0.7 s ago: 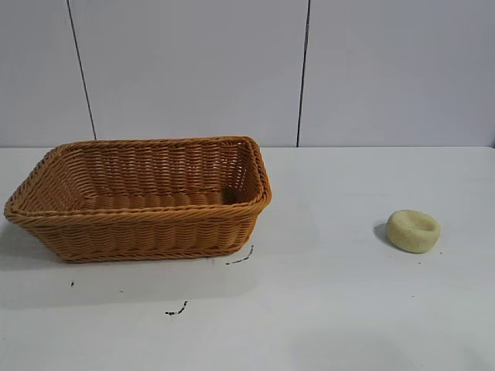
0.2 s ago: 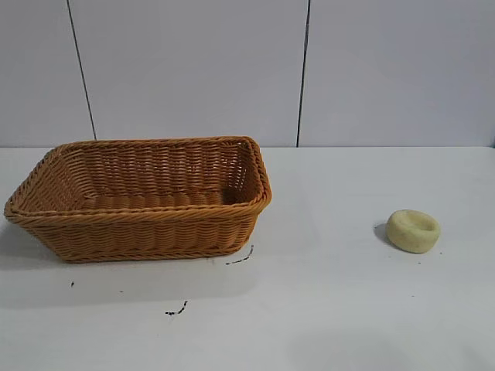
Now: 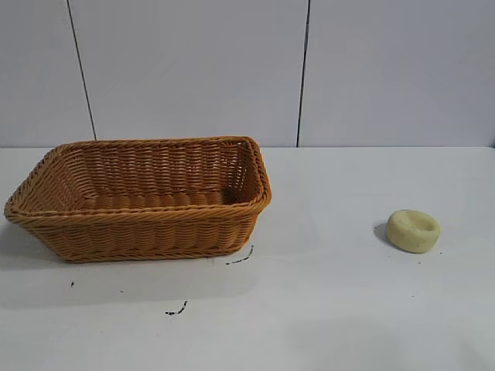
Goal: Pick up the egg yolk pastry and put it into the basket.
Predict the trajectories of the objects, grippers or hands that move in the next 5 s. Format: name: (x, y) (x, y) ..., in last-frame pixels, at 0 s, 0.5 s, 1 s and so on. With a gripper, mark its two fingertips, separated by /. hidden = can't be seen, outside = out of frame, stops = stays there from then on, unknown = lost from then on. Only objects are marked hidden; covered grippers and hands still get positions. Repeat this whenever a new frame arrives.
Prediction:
pale yellow egg yolk pastry: (413, 231) (413, 231) (413, 231) (413, 231) (413, 231) (413, 231) (408, 167) (351, 94) (227, 112) (155, 168) (158, 190)
black robot gripper: outside outside (454, 173)/(489, 172) (397, 181)/(463, 180) (381, 215)/(452, 213) (382, 240)/(437, 235) (396, 177)/(424, 163) (338, 104)/(368, 87) (215, 121)/(242, 105) (148, 159)/(181, 145) (156, 139)/(211, 128)

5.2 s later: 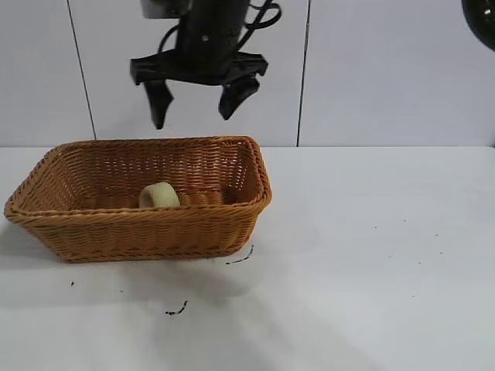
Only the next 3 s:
black robot gripper: (159, 129)/(226, 119) (298, 118)/(361, 116) (363, 111)/(428, 111) (392, 118)/(468, 120) outside outside outside

